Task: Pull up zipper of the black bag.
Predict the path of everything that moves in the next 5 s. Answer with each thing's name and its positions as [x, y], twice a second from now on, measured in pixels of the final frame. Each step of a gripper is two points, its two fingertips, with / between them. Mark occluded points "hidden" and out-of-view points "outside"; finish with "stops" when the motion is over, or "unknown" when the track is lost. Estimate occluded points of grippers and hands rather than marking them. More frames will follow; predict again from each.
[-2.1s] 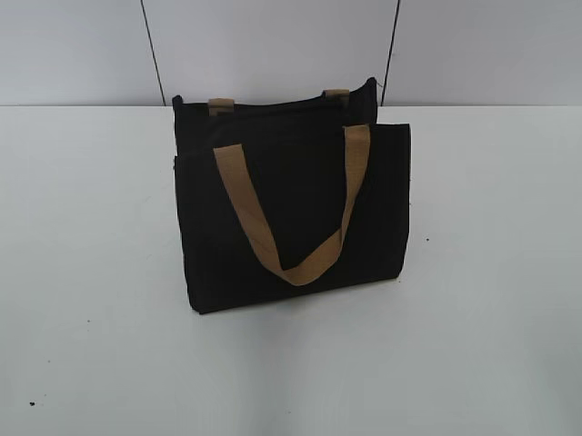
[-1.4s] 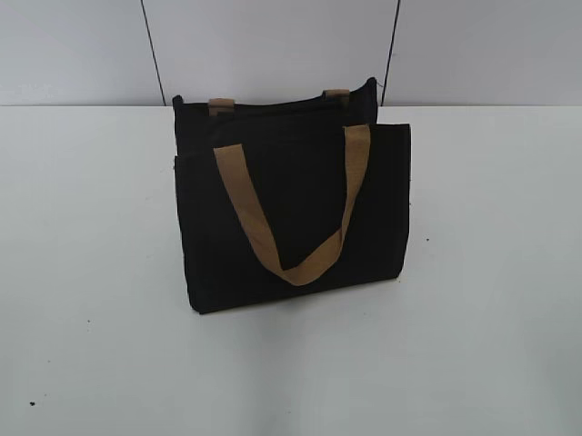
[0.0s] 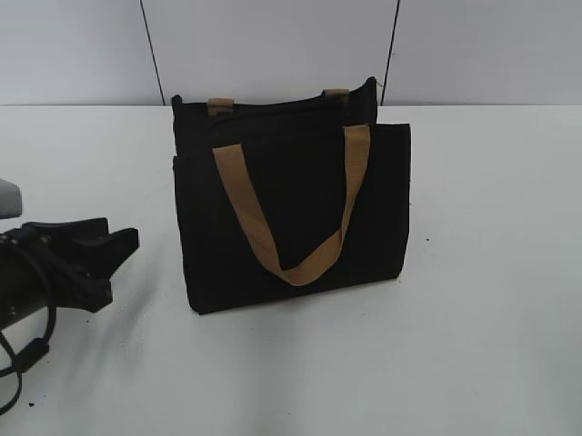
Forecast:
metal zipper pull with ring: hidden hidden hidden hidden hidden hidden [140, 100] [167, 87] [197, 93] [210, 91] [192, 100]
robot's left gripper: [102, 225]/[129, 235] [166, 242]/[188, 254] [182, 213]/[203, 226] [193, 221]/[203, 228] [198, 207]/[210, 216] [191, 223]/[193, 224] [132, 136]/[134, 137] [142, 91]/[144, 93] [158, 76]/[160, 78] [188, 87]/[190, 90] [146, 127]/[148, 130]

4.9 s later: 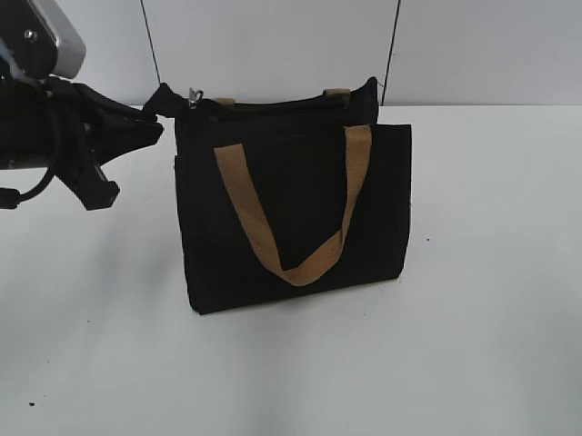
metal zipper pull with ring: [195, 97] [182, 111] [169, 124] [172, 153] hidden hidden hidden hidden hidden hidden hidden
robot's left gripper: [154, 126]/[156, 129] [112, 128]/[115, 130] [107, 149]/[109, 151] [132, 175]/[138, 177] [132, 194]/[164, 213] [177, 230]/[195, 250] [188, 219]/[202, 231] [174, 217]/[189, 228] [186, 217]/[199, 231] [193, 200]/[206, 213] [199, 207]/[201, 209]

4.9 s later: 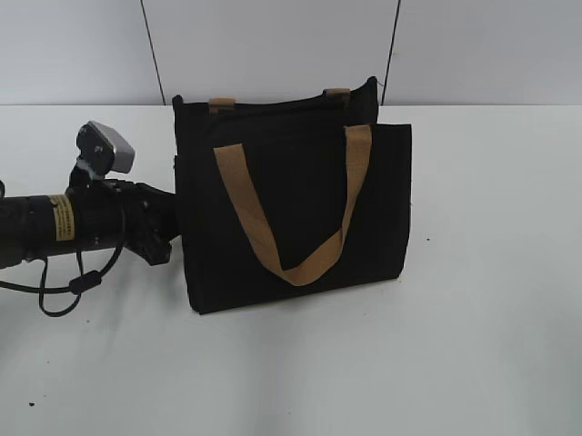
metal zipper pull with ring: hidden [153, 123] [164, 130] [190, 115] [201, 109] [198, 110] [197, 109] [197, 105] [197, 101] [206, 99] [218, 99]
robot's left gripper: [198, 206]/[204, 213] [159, 147]/[161, 149] [140, 77]/[142, 79] [168, 50]/[171, 52] [162, 41]/[165, 43] [159, 45]/[161, 47] [159, 45]/[161, 47] [160, 45]/[163, 47] [162, 33]/[165, 35] [162, 33]/[164, 34] [139, 57]/[141, 58]
robot's right gripper: outside outside outside outside [398, 129]/[438, 106] [249, 120]/[290, 94] [204, 129]/[237, 96] [210, 132]/[230, 109] [196, 142]/[213, 119] [201, 130]/[211, 117] [206, 126]/[206, 126]

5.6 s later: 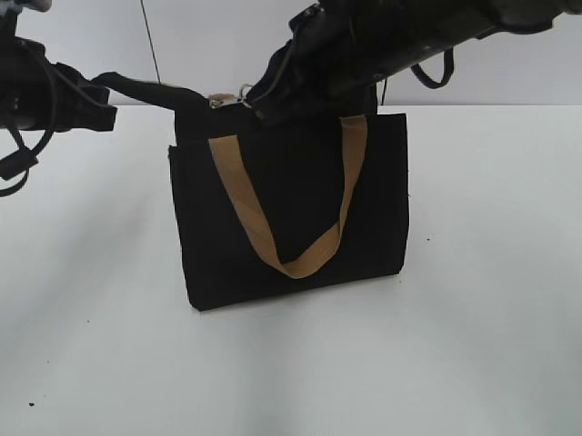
metal zipper pull with ring: [233, 98] [329, 95] [364, 105] [351, 114] stops
robot's left gripper: [97, 97]/[100, 98] [117, 130]/[120, 131] [118, 134]/[121, 135] [75, 141]/[123, 143] [19, 170]/[76, 176] outside outside stops
robot's right gripper: [259, 103]/[259, 103] [369, 88]/[369, 88] [377, 102]/[380, 101] [356, 112]/[396, 97] [385, 159]/[428, 150] [471, 208]/[515, 186] outside outside stops

